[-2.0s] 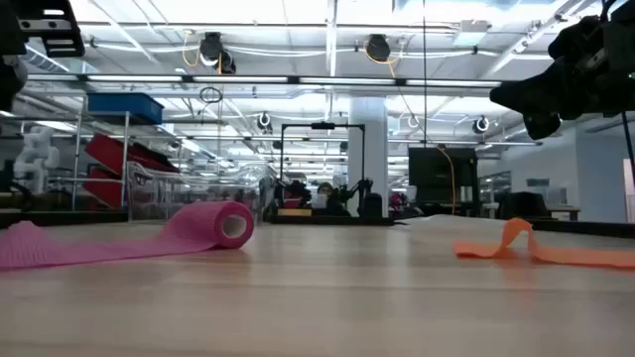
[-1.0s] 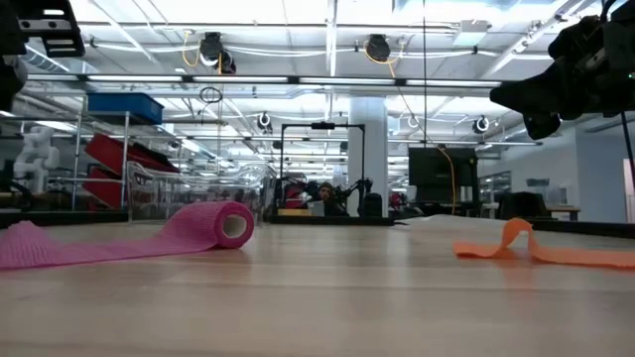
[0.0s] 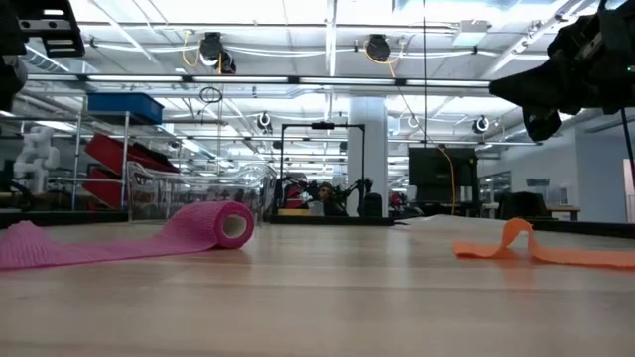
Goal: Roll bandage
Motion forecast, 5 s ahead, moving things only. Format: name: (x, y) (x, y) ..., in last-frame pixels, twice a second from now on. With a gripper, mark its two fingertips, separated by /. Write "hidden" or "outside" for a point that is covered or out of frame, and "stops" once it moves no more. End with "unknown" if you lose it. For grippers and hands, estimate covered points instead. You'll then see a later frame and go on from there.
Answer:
robot's left gripper: outside outside outside outside (162, 45)/(155, 34) (167, 55)/(162, 46) (180, 79)/(179, 73) (195, 77)/(194, 71) (223, 76)/(222, 70) (272, 48)/(274, 44) (275, 42)/(277, 38)
robot's right gripper: (490, 88)/(490, 88) (495, 109)/(495, 109) (537, 83)/(526, 100) (613, 97)/(596, 114) outside outside outside outside outside outside outside

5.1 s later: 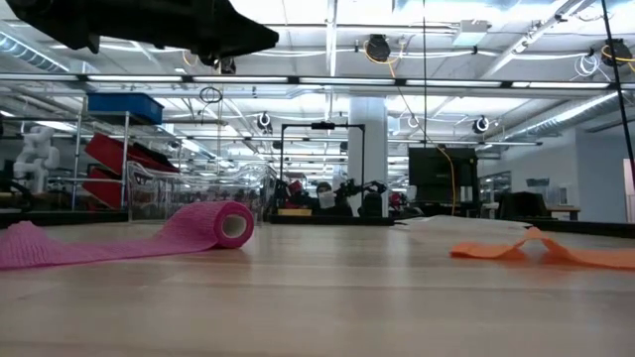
orange bandage: (559, 251) (559, 251) (559, 251) (559, 251) (559, 251) (559, 251) (572, 226) (566, 168) (498, 129) (459, 121) (396, 118)
robot's left gripper: (275, 41)/(278, 37) (284, 56)/(287, 53) (285, 57)/(287, 55) (285, 57)/(287, 55) (285, 57)/(287, 55) (285, 57)/(287, 55) (285, 56)/(287, 54) outside outside (299, 1)/outside (298, 8)/outside

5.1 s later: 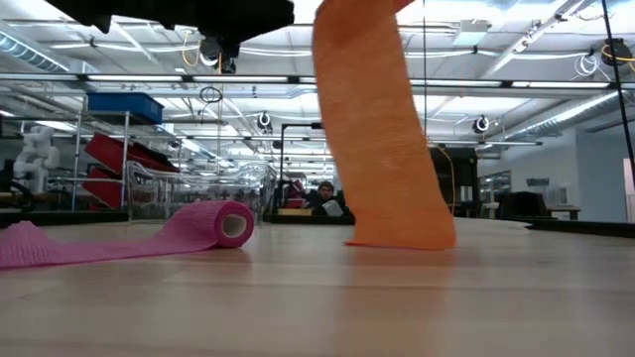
orange bandage: (383, 117) (394, 118) (405, 120) (417, 121) (401, 112) (393, 105) (396, 103) (387, 102) (389, 103) (371, 101) (338, 96)
robot's left gripper: (292, 19)/(291, 10) (266, 46)/(262, 40) (273, 22)/(273, 16) (319, 32)/(318, 24) (328, 24)/(330, 23) outside outside outside outside outside outside
robot's right gripper: outside (351, 23)/(351, 23) (374, 24)/(374, 24) (437, 19)/(437, 19) outside outside outside outside outside outside outside

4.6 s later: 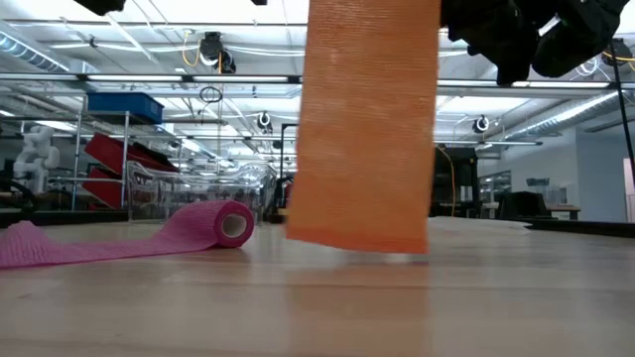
orange bandage: (366, 100) (331, 95) (330, 98) (322, 109) (322, 106) (323, 104) (324, 103) (324, 101) (320, 96) (316, 104) (323, 105)
robot's left gripper: outside outside outside (287, 2)/(287, 1) outside outside outside outside outside outside outside
robot's right gripper: outside outside outside (384, 41)/(378, 54) (361, 62)/(359, 78) (385, 49)/(386, 60) (365, 45)/(361, 64) (361, 82)/(361, 82) (393, 99)/(393, 99) (386, 50)/(385, 58) (360, 36)/(355, 56)

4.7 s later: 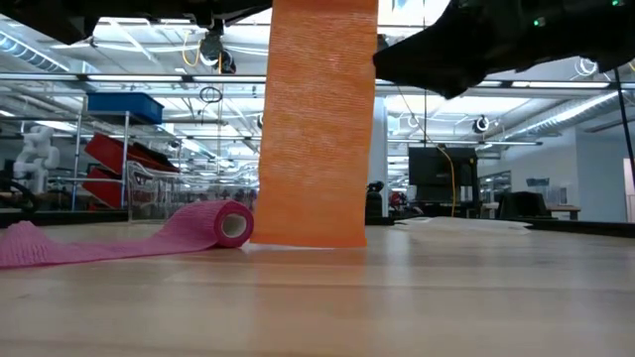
orange bandage: (317, 103) (327, 105) (337, 108) (343, 111) (348, 106) (359, 68) (354, 20) (338, 12) (346, 5) (374, 7) (356, 18)
robot's left gripper: outside outside (290, 4)/(290, 4) outside (287, 3)/(287, 3) (290, 37)/(290, 37) (287, 41)/(287, 42) (283, 15)/(283, 15) outside outside outside
robot's right gripper: (373, 60)/(373, 72) (350, 35)/(347, 48) (338, 56)/(338, 56) (342, 158)/(342, 158) (364, 64)/(364, 64) outside outside outside (348, 24)/(351, 39) (400, 5)/(393, 41) (385, 39)/(384, 68)

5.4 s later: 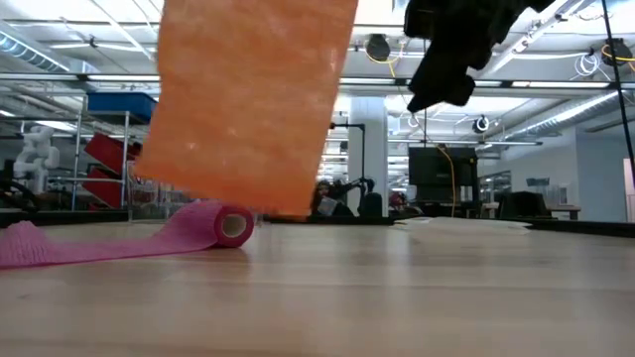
orange bandage: (253, 84) (313, 91) (325, 93) (330, 97) (340, 102) (349, 91) (365, 2) (349, 9) (347, 7) (354, 1) (345, 3)
robot's left gripper: outside outside outside outside outside outside outside (299, 5)/(299, 4) outside outside outside
robot's right gripper: (412, 89)/(410, 106) (406, 23)/(398, 44) (395, 70)/(387, 88) (341, 115)/(343, 125) (349, 114)/(349, 114) (358, 30)/(358, 30) outside outside outside outside outside/(354, 19)

